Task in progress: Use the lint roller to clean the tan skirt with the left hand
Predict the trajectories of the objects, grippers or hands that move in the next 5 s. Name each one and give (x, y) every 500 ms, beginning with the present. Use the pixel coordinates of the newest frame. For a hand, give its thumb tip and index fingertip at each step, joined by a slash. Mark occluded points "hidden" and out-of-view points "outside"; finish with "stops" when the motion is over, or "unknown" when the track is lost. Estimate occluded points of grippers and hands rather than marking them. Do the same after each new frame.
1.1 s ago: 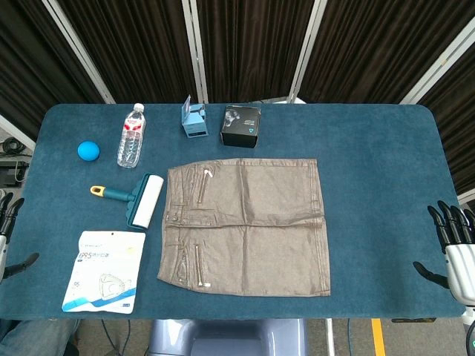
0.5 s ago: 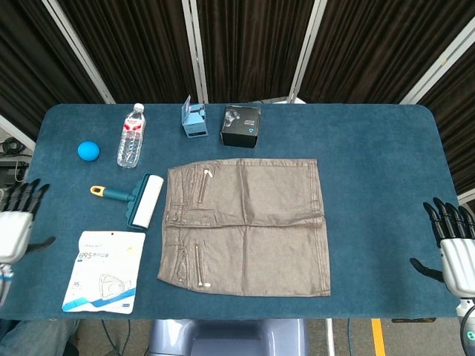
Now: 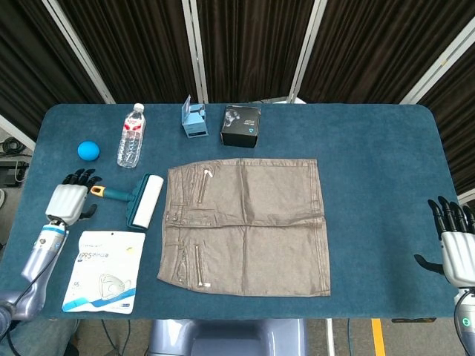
teal lint roller: (136, 200) (136, 200) (136, 200) (143, 195) (163, 194) (189, 197) (219, 211) (247, 235) (234, 229) (199, 209) (188, 205)
left robot hand: (96, 205)/(102, 179) (118, 203)/(125, 183) (126, 202)/(132, 188) (133, 197)/(138, 185) (155, 196)/(161, 183) (183, 200)/(191, 186) (216, 216)/(224, 200) (246, 238)/(254, 225) (234, 233)/(240, 219) (197, 212)/(203, 199) (186, 208)/(192, 195)
right robot hand: (415, 255)/(428, 200) (420, 256)/(434, 201) (422, 255)/(436, 201) (423, 254)/(439, 199) (427, 253)/(446, 198) (434, 251)/(456, 197) (440, 249)/(467, 195) (447, 249)/(474, 196) (447, 249)/(474, 196) (443, 250)/(473, 196) (441, 249)/(470, 196)

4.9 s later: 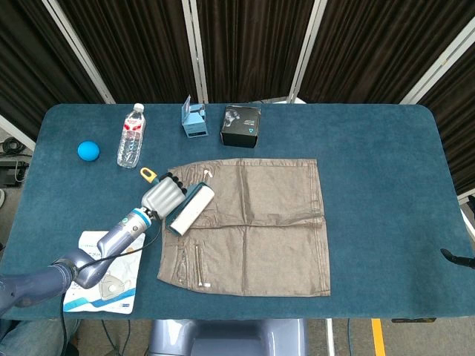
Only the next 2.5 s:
teal lint roller: (183, 202) (212, 218) (244, 244) (235, 234) (186, 211) (145, 202)
left robot hand: (180, 205)/(186, 191) (210, 222)/(215, 208) (244, 248)/(251, 236) (235, 238)/(241, 226) (185, 215)/(191, 202) (143, 204)/(149, 191)
right robot hand: (441, 249)/(469, 196) (444, 248)/(474, 196) (452, 248)/(474, 196) (452, 248)/(474, 196) (447, 249)/(474, 196) (440, 251)/(469, 196)

